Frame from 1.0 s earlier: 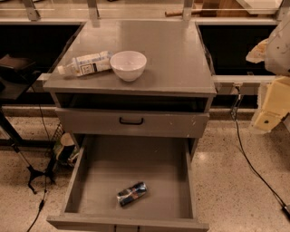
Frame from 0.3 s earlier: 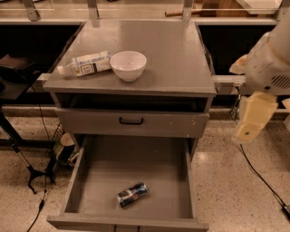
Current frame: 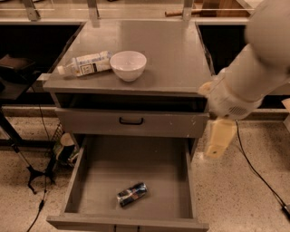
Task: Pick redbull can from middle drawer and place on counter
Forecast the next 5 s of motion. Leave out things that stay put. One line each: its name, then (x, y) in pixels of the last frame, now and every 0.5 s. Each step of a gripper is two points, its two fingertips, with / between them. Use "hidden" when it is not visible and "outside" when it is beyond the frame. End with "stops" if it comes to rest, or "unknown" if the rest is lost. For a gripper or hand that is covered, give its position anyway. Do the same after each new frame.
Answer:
blue and silver redbull can: (132, 194) (132, 194) (132, 194) (132, 194) (132, 195) (132, 195) (132, 196) (132, 196) (128, 193) (138, 179) (149, 155)
robot gripper: (212, 156)/(199, 91) (177, 174)/(157, 118) (156, 185)/(131, 139) (142, 195)/(113, 156) (137, 199)/(108, 165) (137, 202)/(108, 171) (137, 205)/(109, 177) (136, 203)/(121, 185) (132, 200)/(123, 186) (141, 188)/(131, 173) (153, 166)/(141, 149)

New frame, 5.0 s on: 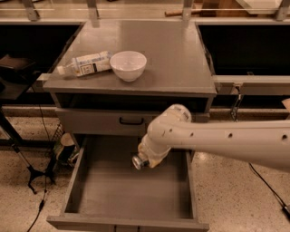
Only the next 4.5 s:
blue and silver redbull can: (149, 155) (152, 135) (158, 114) (163, 94) (163, 76) (165, 64) (169, 63) (173, 64) stops
robot gripper: (153, 166)/(141, 149) (155, 146)/(143, 128) (159, 126)/(148, 107) (163, 107)/(154, 87) (162, 88)/(156, 70) (163, 76)/(160, 59) (167, 75)/(166, 58) (169, 75)/(171, 58) stops

